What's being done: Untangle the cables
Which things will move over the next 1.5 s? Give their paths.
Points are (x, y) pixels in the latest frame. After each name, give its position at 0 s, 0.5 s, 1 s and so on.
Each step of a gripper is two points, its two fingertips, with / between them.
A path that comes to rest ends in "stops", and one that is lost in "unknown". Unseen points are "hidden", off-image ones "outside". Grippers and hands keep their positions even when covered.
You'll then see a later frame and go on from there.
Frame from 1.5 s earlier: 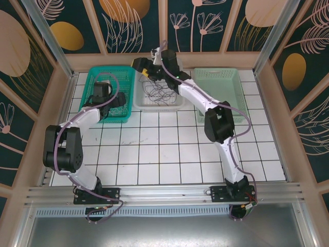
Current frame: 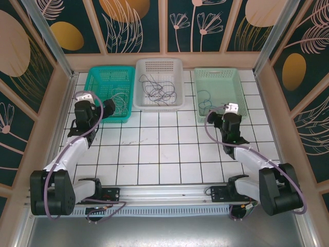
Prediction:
robot's left gripper: (93, 106)/(109, 101) (85, 111)/(103, 106) (85, 115)/(104, 111) (86, 112)/(104, 109)
robot's right gripper: (214, 110)/(232, 113) (224, 111)/(241, 115) stops

